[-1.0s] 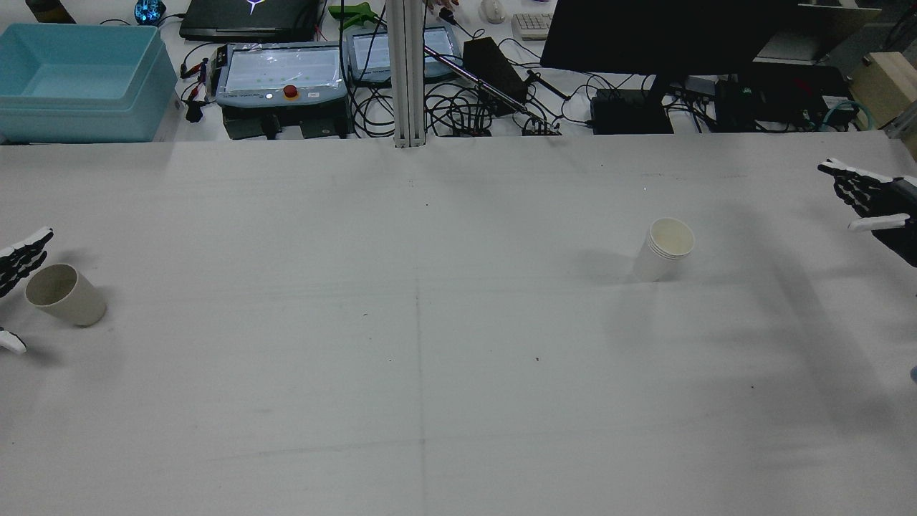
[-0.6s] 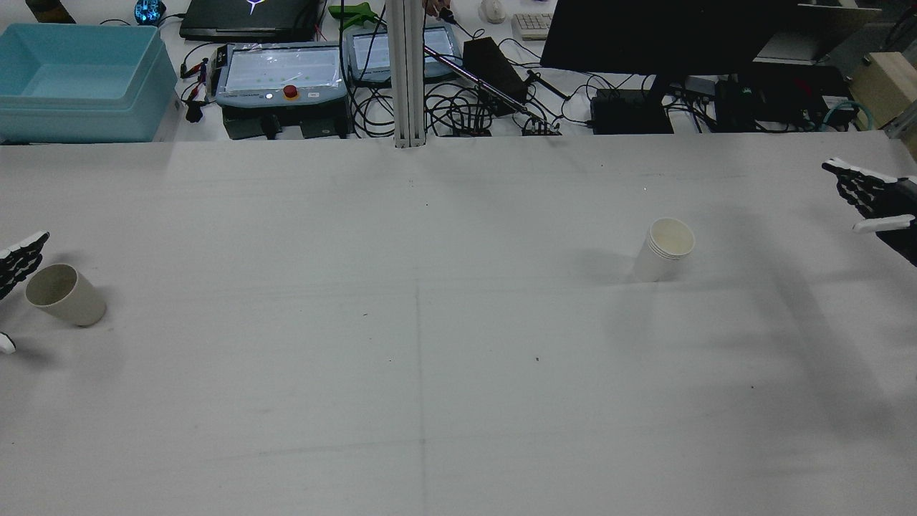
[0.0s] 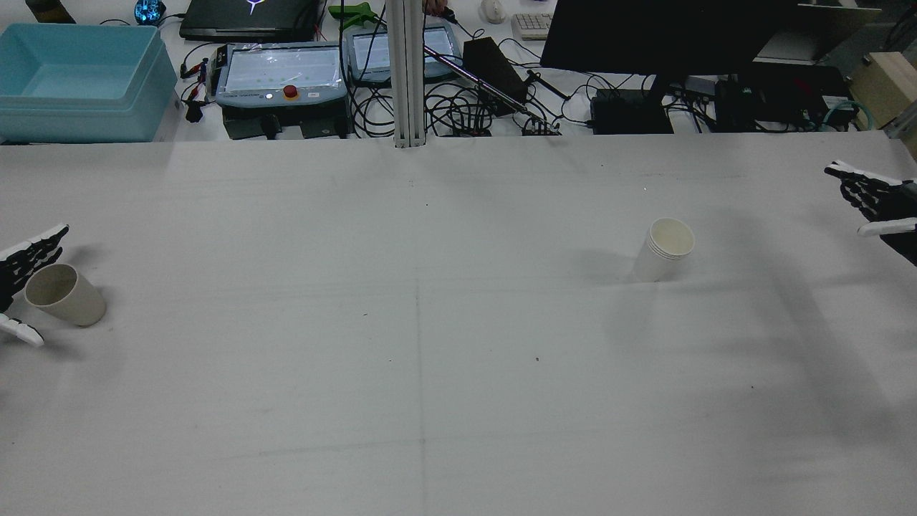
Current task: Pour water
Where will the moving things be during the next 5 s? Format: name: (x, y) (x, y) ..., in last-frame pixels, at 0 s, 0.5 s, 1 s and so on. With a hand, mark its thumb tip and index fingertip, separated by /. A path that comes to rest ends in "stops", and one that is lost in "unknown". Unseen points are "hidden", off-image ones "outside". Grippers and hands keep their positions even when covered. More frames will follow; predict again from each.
grey-beige cup: (66, 295) (66, 295) (69, 294) (71, 293) (73, 291) (75, 289) (74, 285) (71, 279) stops
left robot hand: (42, 343)/(67, 226) (60, 336)/(84, 221) (71, 337)/(97, 223) (82, 339)/(109, 225) (88, 338)/(118, 231) (92, 334)/(125, 238) (95, 322)/(125, 238) (99, 303)/(123, 234) stops
right robot hand: (858, 231)/(825, 169) (858, 231)/(824, 170) (860, 231)/(826, 169) (862, 231)/(828, 168) (870, 227)/(836, 165) (872, 221)/(840, 159) (825, 230)/(796, 165) (747, 253)/(720, 181) (697, 282)/(671, 205) (661, 303)/(636, 226) (659, 288)/(640, 226)

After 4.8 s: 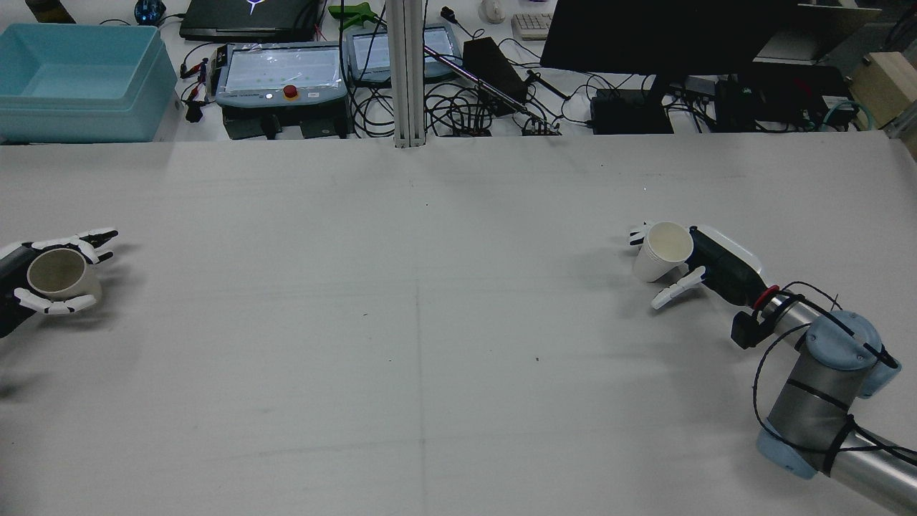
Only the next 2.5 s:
grey-beige cup: (64, 278) (75, 268) (93, 256) (229, 233) (353, 208) (340, 181)
white stacked paper cups: (662, 251) (681, 222) (705, 196) (592, 149) (484, 109) (473, 130)
left robot hand: (95, 300)/(117, 232) (106, 291)/(130, 225) (125, 280)/(148, 216) (255, 260)/(279, 199) (374, 239)/(400, 180) (364, 215)/(390, 153)
right robot hand: (653, 305)/(630, 234) (667, 263)/(656, 214) (688, 231)/(678, 192) (581, 192)/(568, 130) (479, 159)/(463, 76) (471, 178)/(453, 97)

